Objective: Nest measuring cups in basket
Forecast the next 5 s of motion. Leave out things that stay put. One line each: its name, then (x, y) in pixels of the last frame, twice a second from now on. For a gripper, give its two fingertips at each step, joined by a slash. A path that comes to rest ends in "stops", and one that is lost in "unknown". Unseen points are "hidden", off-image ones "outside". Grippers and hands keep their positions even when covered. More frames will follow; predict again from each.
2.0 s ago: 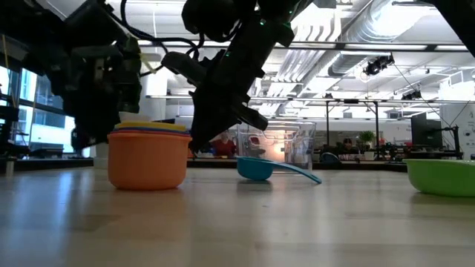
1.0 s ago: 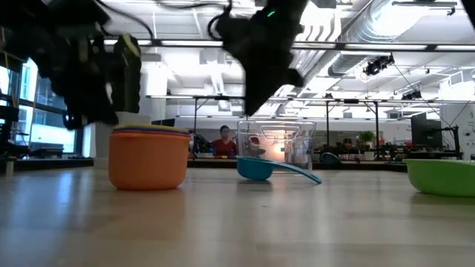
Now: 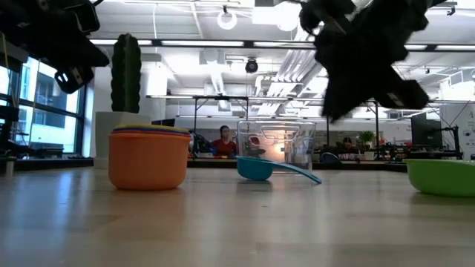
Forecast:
orange measuring cup: (148, 161) (148, 161) (148, 161) (149, 161) (153, 161) (157, 161) (158, 161) (151, 161) stops
red measuring cup: (149, 154) (149, 154) (149, 154) (150, 154) (154, 154) (157, 154) (159, 154) (151, 154) stops
green measuring cup: (448, 177) (448, 177) (441, 168) (394, 127) (313, 121) (232, 116) (166, 111) (159, 111) (151, 117) (150, 129) (152, 139)
robot's left gripper: (107, 63)/(107, 63) (117, 67)/(117, 67) (119, 68)/(119, 68) (126, 40)/(126, 39) (133, 12)/(132, 8) outside outside outside outside outside (141, 1)/outside
robot's right gripper: (323, 116)/(328, 121) (403, 143)/(422, 153) (409, 189)/(429, 193) (338, 91)/(339, 92) (193, 75)/(193, 76) (196, 129)/(195, 129) (184, 127)/(183, 127) (175, 126)/(174, 126) (165, 124)/(156, 120) (177, 124)/(164, 119) (229, 124)/(229, 125)

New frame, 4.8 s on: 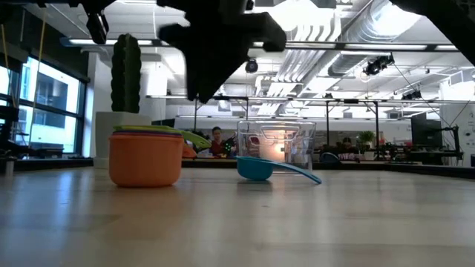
teal measuring cup: (265, 168) (265, 168) (265, 168) (265, 168) (265, 168) (265, 168) (265, 168) (265, 168) (265, 168) (277, 165) (196, 50)
robot's left gripper: outside (129, 71)/(129, 71) (124, 142)/(124, 142) (148, 152)/(148, 152) (162, 150)/(162, 150) (144, 148)/(144, 148) (153, 85)/(153, 85) (154, 84)/(154, 84) (155, 84)/(155, 84) (159, 63)/(159, 63) (153, 7)/(153, 7)
robot's right gripper: (204, 104)/(194, 103) (254, 145)/(254, 145) (227, 141)/(227, 141) (210, 151)/(210, 151) (197, 146)/(197, 146) (232, 133)/(232, 133) (276, 113)/(277, 114) (273, 133)/(286, 144) (262, 164)/(277, 169) (278, 162)/(279, 162) (201, 44)/(201, 44)

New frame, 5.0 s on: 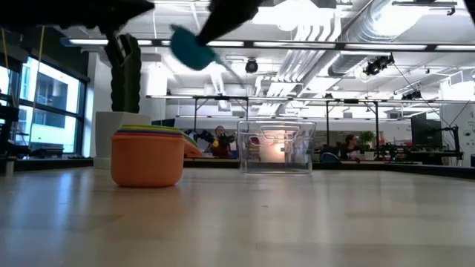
orange measuring cup: (150, 161) (150, 161) (157, 161) stops
red measuring cup: (150, 154) (150, 154) (158, 154) stops
blue measuring cup: (151, 149) (151, 149) (158, 148) (161, 148) stops
yellow measuring cup: (151, 145) (151, 145) (158, 144) (161, 143) stops
green measuring cup: (152, 139) (152, 139) (160, 138) stops
teal measuring cup: (196, 50) (176, 99) (169, 108) (168, 127) (168, 132) (168, 132) (168, 132) (167, 132) stops
robot's left gripper: (153, 7)/(153, 7) outside outside outside outside outside (130, 122)/(130, 122) (161, 148)/(161, 148) (172, 152)/(172, 152) (171, 152)/(171, 152) (120, 118)/(120, 118)
robot's right gripper: (201, 44)/(201, 44) (168, 88)/(168, 88) (166, 94)/(166, 94) (172, 100)/(170, 100) (184, 91)/(177, 92) (275, 129)/(275, 129) (253, 140)/(253, 140) (224, 150)/(224, 150) (206, 150)/(206, 150) (207, 149)/(207, 149) (286, 141)/(286, 141)

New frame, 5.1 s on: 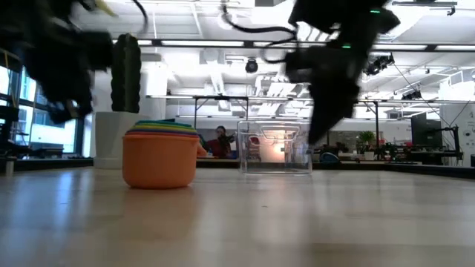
robot's left gripper: (94, 104)/(94, 104) outside outside outside outside (28, 83)/(28, 83) outside outside outside outside outside
robot's right gripper: (308, 145)/(308, 145) (322, 142)/(322, 142) (328, 142)/(328, 142) (324, 140)/(324, 140) (323, 139)/(323, 139) (320, 140)/(320, 140) (277, 62)/(277, 62) outside outside outside outside

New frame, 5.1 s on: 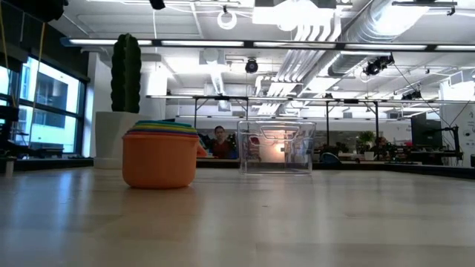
dark purple measuring cup: hidden hidden (175, 38) (168, 75) (160, 88) (160, 96) (162, 103) (165, 123) (165, 128) stops
robot's left gripper: outside outside (175, 23)/(176, 8) (169, 12)/outside outside outside outside outside (153, 20)/(153, 7) (160, 145)/(160, 144) (176, 148)/(176, 148)
robot's right gripper: outside outside (192, 53)/(192, 53) (194, 70)/(194, 70) (172, 88)/(172, 88) (186, 92)/(186, 92) (185, 95)/(185, 96) (182, 93)/(195, 108) (297, 113)/(298, 114) (245, 140)/(245, 140) (205, 147)/(205, 147)

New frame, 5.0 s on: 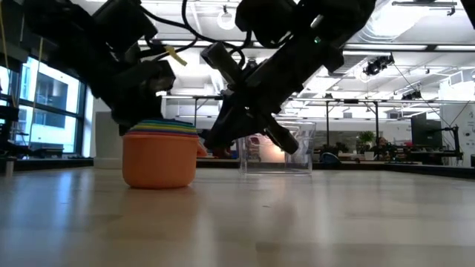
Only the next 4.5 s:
orange measuring cup: (160, 161) (160, 161) (160, 161) (160, 161) (160, 161) (160, 161) (160, 161) (180, 157) (233, 140) (269, 125)
red measuring cup: (161, 154) (161, 154) (161, 154) (161, 154) (161, 154) (161, 154) (161, 154) (179, 150) (230, 134) (266, 118)
blue measuring cup: (162, 148) (162, 148) (162, 148) (162, 148) (162, 148) (162, 148) (162, 148) (178, 144) (227, 128) (263, 113)
yellow measuring cup: (162, 143) (162, 143) (162, 143) (162, 143) (162, 143) (162, 143) (162, 143) (177, 140) (224, 124) (260, 108)
green measuring cup: (163, 138) (163, 138) (163, 138) (163, 138) (163, 138) (163, 138) (163, 138) (176, 134) (220, 118) (257, 102)
teal measuring cup: (164, 133) (164, 133) (164, 133) (164, 133) (164, 133) (164, 133) (164, 133) (175, 129) (217, 113) (253, 97)
dark purple measuring cup: (165, 128) (165, 128) (165, 128) (165, 128) (165, 128) (165, 128) (165, 128) (175, 124) (213, 108) (249, 92)
robot's left gripper: (176, 148)/(176, 148) (167, 148)/(167, 148) (153, 101)/(153, 101) (154, 97)/(154, 97) (163, 76)/(163, 76) (164, 68)/(164, 68) (164, 68)/(164, 68) (164, 68)/(164, 68) (162, 58)/(162, 58) (148, 30)/(148, 30)
robot's right gripper: (205, 147)/(205, 147) (213, 146)/(213, 146) (279, 149)/(282, 154) (223, 118)/(249, 162) (181, 126)/(207, 172) (168, 127)/(193, 171) (168, 134)/(192, 170) (173, 141)/(192, 168) (173, 141)/(177, 148) (257, 83)/(260, 89)

